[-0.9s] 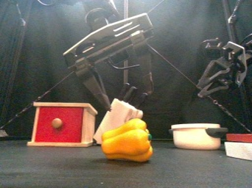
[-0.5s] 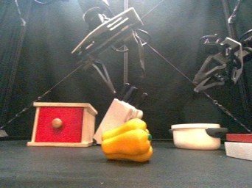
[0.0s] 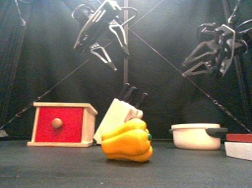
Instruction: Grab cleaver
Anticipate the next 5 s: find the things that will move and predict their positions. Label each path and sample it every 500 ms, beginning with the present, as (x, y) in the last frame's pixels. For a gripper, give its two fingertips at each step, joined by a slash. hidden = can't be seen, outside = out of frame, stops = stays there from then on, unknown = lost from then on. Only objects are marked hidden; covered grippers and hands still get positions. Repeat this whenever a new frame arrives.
robot's left gripper: (114, 66)/(129, 52) (92, 52)/(94, 37) (88, 63)/(89, 53) (78, 63)/(78, 53) (75, 67)/(75, 56) (75, 68)/(74, 57) (74, 69)/(74, 58) stops
robot's right gripper: (186, 58)/(186, 73) (165, 45)/(166, 63) (147, 33)/(152, 51) (137, 48)/(147, 64) (128, 60)/(136, 72) (124, 64)/(132, 74) (124, 70)/(132, 78) (124, 78)/(132, 85) (122, 80)/(130, 86) (123, 82)/(130, 87) (124, 84)/(128, 87)

